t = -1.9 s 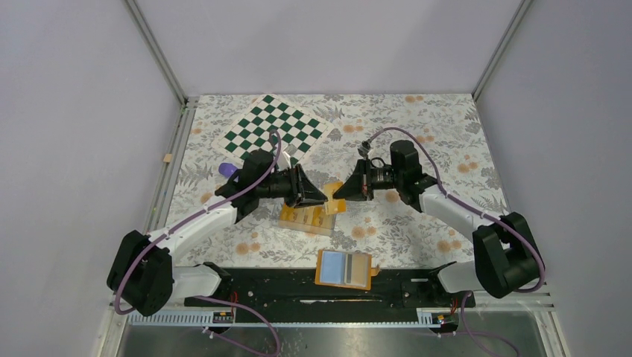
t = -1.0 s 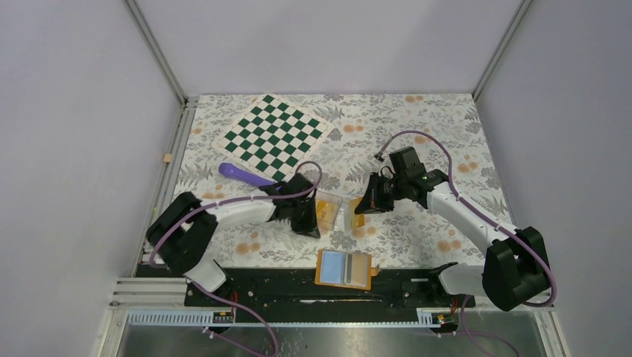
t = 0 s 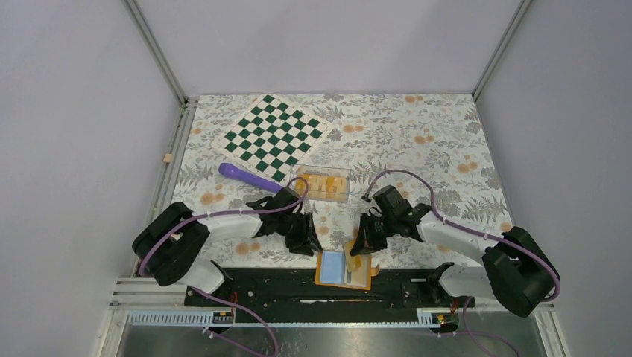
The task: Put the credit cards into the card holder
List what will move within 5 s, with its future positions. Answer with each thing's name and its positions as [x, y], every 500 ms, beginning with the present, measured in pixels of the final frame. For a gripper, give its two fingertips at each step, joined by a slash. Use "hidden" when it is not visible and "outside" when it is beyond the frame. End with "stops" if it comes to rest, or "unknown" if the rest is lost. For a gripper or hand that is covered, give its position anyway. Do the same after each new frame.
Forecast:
orange card holder: [345, 269] [353, 271] [358, 272] [358, 272] [359, 269] [355, 245] [349, 239] stops
gold credit card: [354, 256] [354, 257] [359, 257] [362, 256] [356, 251] [351, 230] [350, 226] [350, 229] [351, 235] stops
robot's left gripper: [314, 253]/[322, 250] [328, 260]/[334, 257] [331, 258]/[332, 258] [330, 260]/[332, 259] [331, 265]/[331, 264] [329, 240]/[330, 239] [327, 231]/[331, 229] [329, 236]/[331, 235] [329, 236]/[330, 235] [328, 236]/[331, 235] [317, 237]/[321, 236]
robot's right gripper: [352, 253]/[352, 253] [353, 257]/[353, 257] [361, 252]/[361, 252] [363, 253]/[363, 253] [354, 250]/[354, 250] [349, 228]/[349, 228] [349, 224]/[349, 224] [349, 227]/[349, 227] [350, 235]/[350, 235] [347, 237]/[347, 237] [346, 237]/[346, 237]

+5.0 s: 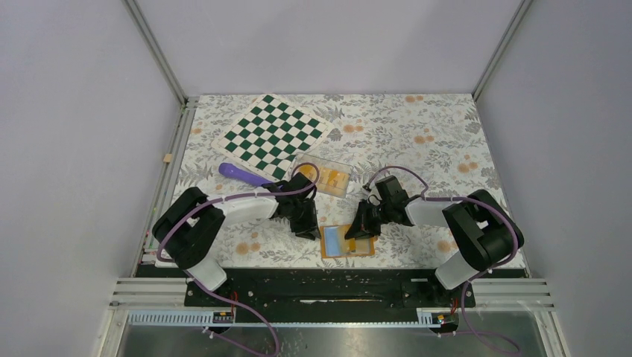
orange card holder: [348, 241] [349, 243] [349, 245] [352, 245] [354, 244] [354, 244] [354, 244] [354, 244] [348, 244] [337, 240] [334, 237]
robot's left gripper: [316, 238]/[320, 237] [323, 241]/[323, 240] [324, 241]/[324, 241] [325, 242]/[326, 242] [326, 242]/[327, 242] [327, 242]/[328, 242] [320, 241]/[329, 237] [330, 240]/[337, 235] [338, 237]/[340, 236] [323, 228]/[324, 228] [321, 227]/[327, 227]
robot's right gripper: [346, 237]/[346, 238] [341, 238]/[350, 241] [332, 239]/[347, 244] [336, 239]/[353, 241] [345, 242]/[360, 242] [336, 242]/[340, 243] [348, 239]/[353, 239] [348, 247]/[354, 247] [343, 247]/[343, 247] [343, 235]/[355, 235] [351, 236]/[364, 234]

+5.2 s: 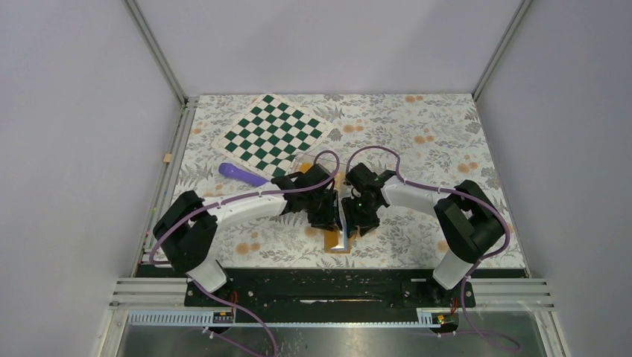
robot's right gripper: [349, 236]/[360, 234] [357, 235]/[358, 235] [351, 233]/[352, 233] [339, 231]/[345, 233] stops

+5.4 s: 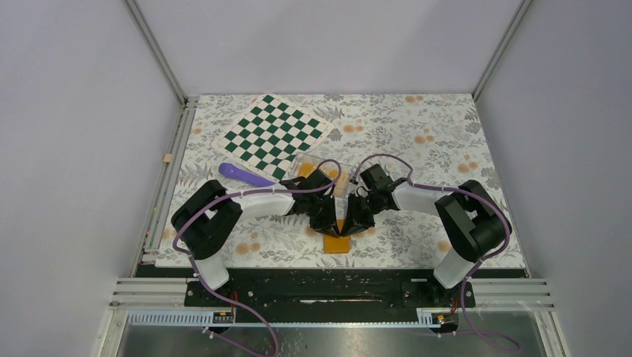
robot's left gripper: [338, 235]/[339, 235] [337, 236]/[337, 236] [335, 236]/[336, 236] [335, 237]/[335, 237] [335, 237]/[335, 237] [330, 223]/[337, 222] [286, 198]/[298, 189] [246, 191]/[267, 182] [221, 188]/[249, 183] [216, 176]/[245, 174] [216, 172]/[243, 169]
robot's right gripper: [342, 234]/[342, 234] [342, 234]/[342, 234] [341, 234]/[341, 234] [340, 235]/[340, 235] [341, 238]/[341, 238] [338, 231]/[346, 230] [365, 200]/[386, 207] [387, 195]/[411, 203] [417, 197]/[444, 201] [420, 174]/[447, 179] [418, 170]/[444, 175]

